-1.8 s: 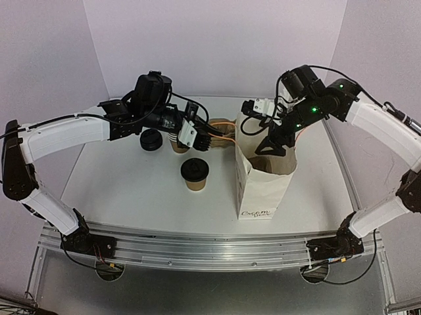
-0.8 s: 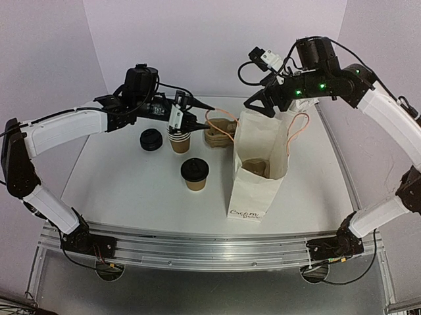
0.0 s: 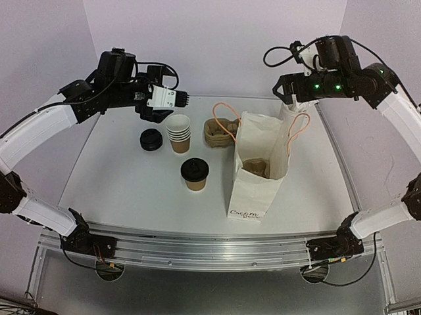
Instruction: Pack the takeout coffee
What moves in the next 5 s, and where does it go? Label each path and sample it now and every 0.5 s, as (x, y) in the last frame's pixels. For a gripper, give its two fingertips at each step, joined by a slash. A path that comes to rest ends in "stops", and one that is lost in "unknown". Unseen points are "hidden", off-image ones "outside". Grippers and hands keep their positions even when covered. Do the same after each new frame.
left gripper: (174, 112)/(176, 75) (166, 111)/(166, 74) (176, 116)/(171, 82) (193, 156)/(188, 129) (203, 166)/(195, 143) (203, 172)/(196, 150) (205, 171)/(196, 151) (202, 173)/(196, 153) (201, 174)/(196, 154) stops
right gripper: (273, 91)/(280, 94) (261, 82)/(269, 84) (253, 62)/(261, 66) (273, 75)/(300, 88) (276, 103)/(303, 113) (279, 105)/(308, 116) (278, 106)/(308, 116) (278, 108)/(308, 119) stops

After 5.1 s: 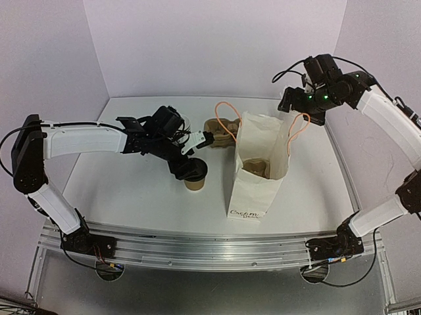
brown coffee cup with black lid: (194, 174) (195, 175) (195, 175) (194, 174) (193, 173) (193, 173) (193, 173) (193, 173) (194, 174) (192, 171) (186, 145)
left gripper: (198, 173)/(194, 152) (197, 176)/(195, 156) (197, 176)/(195, 157) (195, 174)/(194, 157) (194, 173)/(193, 157) (193, 174)/(192, 155) (192, 175)/(192, 154) (198, 177)/(197, 158) (196, 175)/(197, 160) (193, 170)/(194, 156) (185, 143)/(187, 128)
right gripper: (278, 110)/(309, 121) (278, 111)/(308, 121) (278, 111)/(308, 121) (278, 112)/(308, 122) (278, 112)/(308, 122) (278, 112)/(308, 122) (278, 112)/(308, 122) (278, 112)/(308, 122) (278, 112)/(308, 122) (278, 107)/(307, 116) (283, 100)/(308, 113)

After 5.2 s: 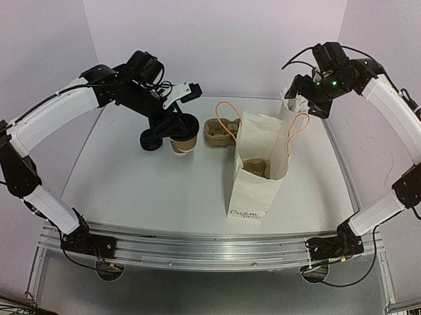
white paper bag with orange handles: (258, 164) (258, 164) (259, 165) (259, 165) (255, 165) (251, 165) (250, 166) (250, 166) (250, 167) (248, 168) (239, 172)
brown coffee cup with black lid: (183, 133) (200, 120) (217, 106) (233, 93) (236, 79) (241, 69) (259, 112) (249, 133) (248, 144) (244, 145) (240, 158)
brown cardboard cup carrier: (253, 180) (253, 180) (253, 180) (252, 180) (248, 179) (244, 178) (243, 178) (243, 178) (243, 178) (242, 178) (239, 182)
left gripper: (182, 131)/(184, 116) (198, 120)/(199, 103) (214, 108)/(216, 88) (229, 97)/(231, 75) (233, 84)/(234, 62) (239, 76)/(239, 53) (257, 114)/(260, 95) (251, 133)/(253, 116) (249, 144)/(252, 128) (247, 145)/(249, 130) (241, 158)/(245, 143)
right gripper: (285, 98)/(309, 113) (283, 118)/(304, 134) (281, 139)/(300, 156) (279, 158)/(295, 176) (273, 158)/(286, 177) (266, 159)/(278, 177) (266, 162)/(278, 181) (267, 160)/(279, 179) (269, 151)/(282, 173) (272, 139)/(288, 161) (267, 114)/(285, 133)

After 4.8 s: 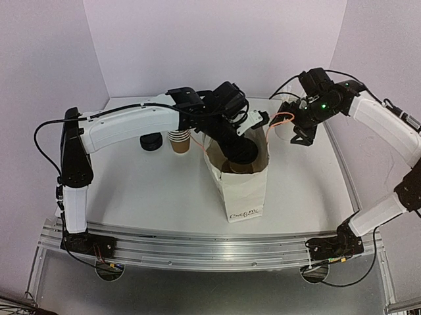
white paper bag with orange handles: (239, 170) (239, 176) (248, 171) (238, 171) (243, 169) (249, 169) (247, 170) (238, 174) (250, 178) stops
brown coffee cup with black lid: (241, 156) (237, 162) (247, 143) (247, 156) (246, 151) (246, 146) (248, 156) (244, 168) (253, 164) (249, 153) (246, 153)
brown cardboard cup carrier: (239, 180) (238, 185) (241, 184) (238, 183) (240, 180) (242, 179) (241, 180) (238, 183) (242, 189) stops
left gripper: (243, 156)/(247, 141) (236, 163)/(241, 148) (245, 145)/(250, 130) (246, 158)/(250, 142) (245, 153)/(249, 138) (247, 148)/(251, 132) (249, 156)/(253, 141) (245, 170)/(250, 154) (251, 163)/(256, 147) (247, 155)/(252, 139) (244, 156)/(249, 140)
right gripper: (272, 121)/(290, 142) (258, 98)/(276, 114) (247, 96)/(264, 113) (247, 103)/(264, 121) (246, 106)/(264, 124) (247, 100)/(265, 118) (255, 94)/(273, 110) (248, 97)/(265, 115) (244, 101)/(261, 119) (242, 106)/(259, 125) (242, 111)/(259, 130)

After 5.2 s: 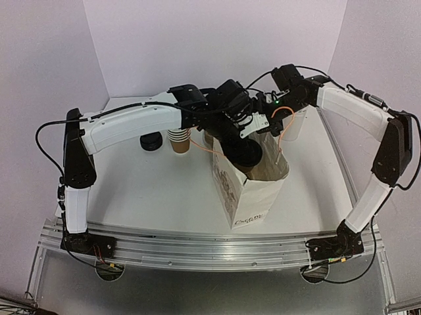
white paper bag with orange handles: (248, 176) (248, 175) (247, 173) (245, 173) (241, 175) (241, 173) (241, 169) stops
brown coffee cup with black lid: (245, 157) (242, 162) (238, 167) (238, 169) (237, 174) (239, 169) (241, 163) (241, 164) (239, 168) (238, 173) (237, 174)
left gripper: (243, 159)/(248, 144) (241, 164)/(246, 149) (239, 169)/(243, 155) (239, 171)/(243, 156) (239, 176)/(243, 161) (240, 171)/(244, 157) (241, 166)/(246, 151) (241, 167)/(246, 151) (246, 167)/(247, 152) (251, 168)/(248, 153) (257, 159)/(250, 144)
right gripper: (242, 113)/(260, 132) (242, 113)/(260, 132) (242, 114)/(260, 132) (241, 114)/(259, 132) (242, 116)/(260, 134) (245, 110)/(263, 128) (246, 104)/(264, 122) (247, 104)/(265, 122) (247, 103)/(265, 120) (247, 101)/(265, 116) (248, 98)/(265, 114)

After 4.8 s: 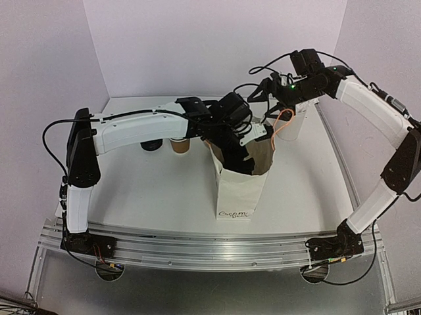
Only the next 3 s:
left gripper: (253, 169)/(248, 154) (266, 140)/(255, 124) (259, 118)/(247, 104) (220, 96)/(206, 81) (170, 92)/(159, 78) (117, 117)/(107, 107) (98, 137)/(86, 130)
right gripper: (247, 101)/(264, 116) (250, 93)/(266, 110) (253, 73)/(269, 89) (263, 71)/(280, 86) (281, 87)/(301, 103) (303, 127)/(325, 141) (306, 146)/(328, 159)

